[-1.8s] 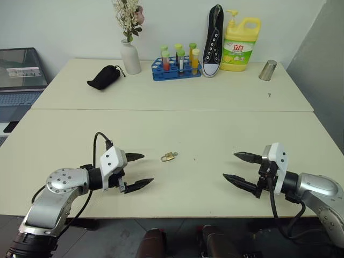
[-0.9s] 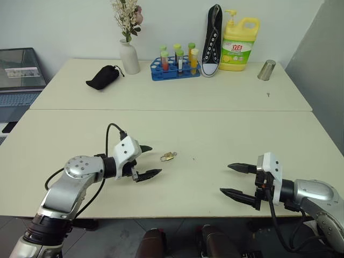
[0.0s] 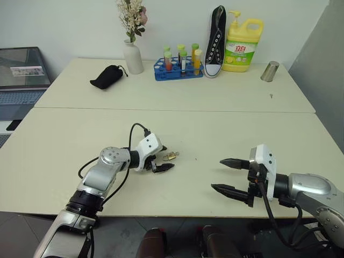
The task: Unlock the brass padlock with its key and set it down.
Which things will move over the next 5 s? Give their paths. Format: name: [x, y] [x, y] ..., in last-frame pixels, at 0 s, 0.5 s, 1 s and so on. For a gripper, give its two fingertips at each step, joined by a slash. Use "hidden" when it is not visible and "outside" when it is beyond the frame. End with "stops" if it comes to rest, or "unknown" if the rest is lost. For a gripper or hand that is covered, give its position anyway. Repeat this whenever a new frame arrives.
brass padlock: [170, 156] [171, 156] [189, 154] [199, 150] [199, 149] [198, 147] [199, 150] [199, 151] [199, 150] stops
small padlock key: [177, 154] [178, 155] [197, 154] [208, 152] [208, 150] [207, 148] [208, 151] [208, 151] [207, 151] [207, 150] [206, 148]
left gripper: [167, 148]/[175, 165] [173, 153]/[177, 160] [194, 150]/[193, 158] [205, 145]/[202, 154] [204, 143]/[201, 153] [203, 142]/[200, 151] [205, 144]/[202, 154] [205, 145]/[202, 155] [204, 144]/[201, 154] stops
right gripper: [219, 161]/[211, 185] [219, 160]/[209, 184] [228, 158]/[216, 179] [227, 152]/[214, 172] [217, 150]/[208, 167] [207, 148]/[203, 161] [206, 149]/[205, 156] [207, 149]/[205, 154] [205, 150]/[204, 157] [205, 149]/[204, 153] [205, 147]/[204, 150]

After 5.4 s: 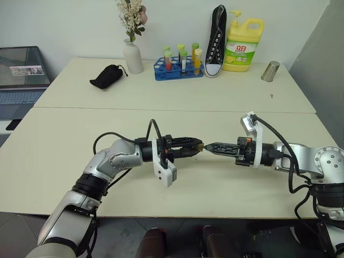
left gripper: [203, 141]/[200, 151] [202, 143]/[199, 153] [202, 145]/[198, 155] [202, 145]/[198, 155] [201, 144]/[198, 157] [199, 143]/[196, 160] [200, 141]/[201, 144] [199, 146]/[201, 143] [199, 149]/[200, 146] [200, 148]/[201, 144] [200, 145]/[201, 142]
right gripper: [204, 146]/[204, 147] [205, 144]/[201, 151] [206, 141]/[197, 155] [200, 144]/[195, 153] [197, 148]/[195, 151] [201, 145]/[198, 149] [206, 145]/[203, 149] stops

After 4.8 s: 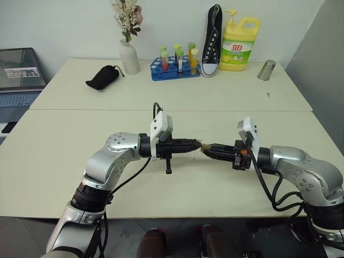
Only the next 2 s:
brass padlock: [203, 146] [203, 147] [199, 153] [197, 161] [201, 166]
small padlock key: [211, 149] [211, 150] [207, 157] [204, 165] [208, 170]
left gripper: [201, 146]/[202, 143] [198, 143]/[200, 140] [180, 147]/[177, 173] [177, 153]/[173, 181] [176, 154]/[174, 183]
right gripper: [205, 146]/[202, 151] [204, 147]/[202, 152] [200, 154]/[198, 159] [198, 163]/[196, 166] [210, 165]/[202, 171]

